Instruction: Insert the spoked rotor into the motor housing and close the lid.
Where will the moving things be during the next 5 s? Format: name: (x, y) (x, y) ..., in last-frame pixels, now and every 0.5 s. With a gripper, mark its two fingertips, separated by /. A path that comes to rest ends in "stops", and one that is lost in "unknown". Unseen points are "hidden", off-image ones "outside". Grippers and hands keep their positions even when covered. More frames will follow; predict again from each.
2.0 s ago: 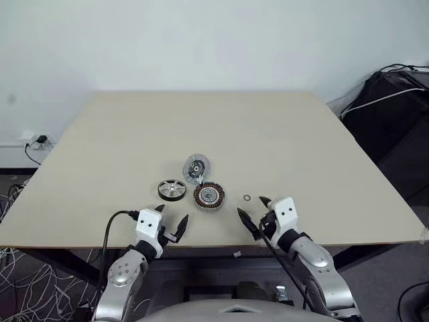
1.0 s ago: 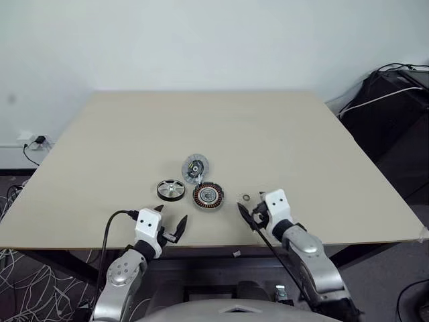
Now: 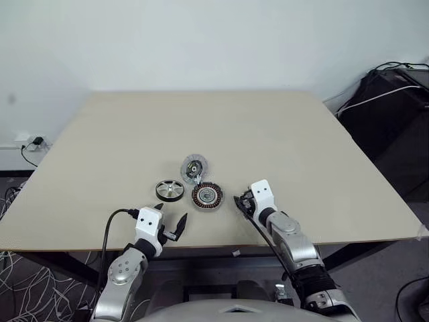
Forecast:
small metal ring: (247, 197) (241, 197) (219, 183) (205, 193) (204, 195) hidden hidden hidden hidden hidden hidden
right gripper: (233, 196)/(249, 192) (235, 197)/(245, 195) (216, 184)/(222, 180) (203, 194)/(208, 190) (201, 195)/(206, 192) stops

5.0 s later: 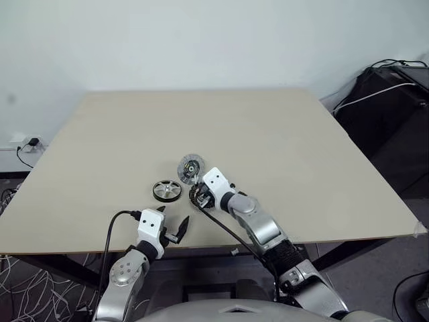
left gripper: (166, 206)/(190, 215) (166, 206)/(190, 215) (166, 206)/(190, 216) (167, 206)/(190, 215) (167, 206)/(191, 215) (166, 207)/(190, 217) (166, 206)/(190, 216) (162, 206)/(185, 213) (150, 207)/(169, 201) (157, 196)/(169, 188) (160, 197)/(162, 192)
right gripper: (199, 195)/(204, 192) (200, 195)/(204, 192) (202, 195)/(207, 192) (202, 195)/(207, 191) (200, 194)/(204, 190) (199, 195)/(204, 191) (201, 194)/(205, 190) (206, 193)/(210, 190) (222, 185)/(225, 183) (225, 186)/(228, 184) (229, 187)/(232, 185)

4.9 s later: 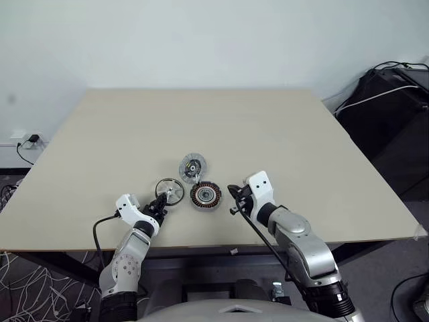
spoked rotor: (170, 192) (151, 190) (187, 178) (200, 187) (204, 192) (204, 192) (208, 192) (209, 194) stops
left gripper: (164, 197)/(166, 192) (144, 198)/(145, 194) (178, 184)/(180, 180) (191, 192)/(193, 188) (196, 196)/(198, 192) (197, 197)/(200, 193) (202, 193)/(205, 189) (203, 191)/(207, 185) (195, 186)/(200, 182) (180, 193)/(188, 196) (178, 203)/(183, 206)
right gripper: (227, 187)/(230, 184) (235, 190)/(238, 188) (236, 191)/(239, 188) (236, 191)/(239, 189) (237, 191)/(240, 189) (237, 190)/(240, 188) (237, 190)/(239, 188) (237, 190)/(239, 188) (234, 188)/(237, 186) (220, 188)/(223, 185) (209, 190)/(212, 186)

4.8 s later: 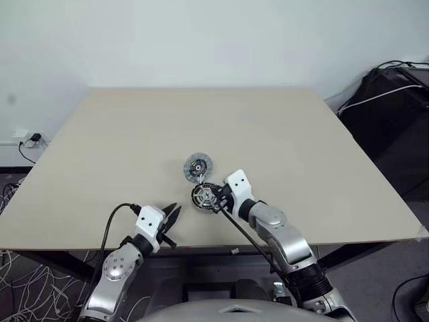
spoked rotor: (206, 196) (206, 196) (205, 196) (206, 196) (206, 196) (207, 196) (217, 191) (223, 200) (217, 200) (214, 202) (214, 203)
motor housing with copper coils: (207, 198) (206, 198) (205, 198) (206, 198) (206, 198) (207, 198) (217, 193) (223, 203) (216, 203) stops
round grey motor lid: (198, 168) (198, 168) (197, 168) (197, 168) (198, 168) (200, 169) (220, 163) (238, 177) (240, 180) stops
left gripper: (177, 203)/(182, 205) (180, 204)/(184, 206) (184, 206)/(186, 207) (184, 206)/(186, 207) (183, 205)/(185, 206) (183, 205)/(186, 206) (184, 205)/(187, 207) (185, 209)/(188, 210) stops
right gripper: (210, 188)/(212, 185) (208, 192)/(211, 189) (206, 196)/(209, 192) (206, 201)/(209, 194) (207, 209)/(212, 193) (208, 213)/(216, 190) (214, 205)/(224, 184) (215, 210)/(225, 187) (209, 207)/(212, 180) (207, 207)/(216, 184) (210, 216)/(224, 193)

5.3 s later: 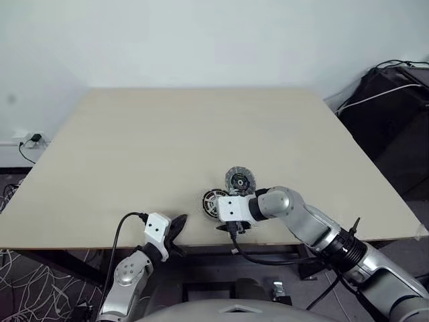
spoked rotor: (217, 203) (219, 203) (219, 203) (219, 203) (221, 201) (221, 198) (216, 197) (210, 196) stops
motor housing with copper coils: (217, 205) (219, 205) (219, 205) (219, 205) (220, 204) (219, 201) (214, 199) (210, 198) stops
round grey motor lid: (240, 182) (242, 182) (242, 182) (244, 184) (248, 188) (247, 195) (242, 190) (238, 185) (237, 186) stops
right gripper: (216, 228)/(229, 199) (224, 227)/(233, 199) (227, 224)/(233, 195) (228, 221)/(233, 193) (226, 219)/(232, 192) (222, 216)/(228, 189) (215, 214)/(225, 188) (208, 213)/(222, 188) (206, 163)/(214, 151) (262, 182)/(269, 171) (247, 189)/(249, 183)

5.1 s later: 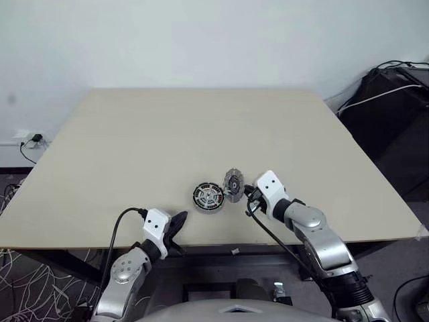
round grey motor lid: (234, 185) (216, 190) (209, 195) (209, 196) (209, 195) (208, 196) (207, 196) (208, 194) (208, 197) stops
right gripper: (244, 190)/(245, 185) (218, 190)/(220, 186) (208, 193)/(212, 190) (205, 194)/(211, 187) (201, 200)/(214, 178) (201, 204)/(213, 183) (200, 202)/(210, 183) (200, 198)/(212, 182) (200, 201)/(211, 183) stops

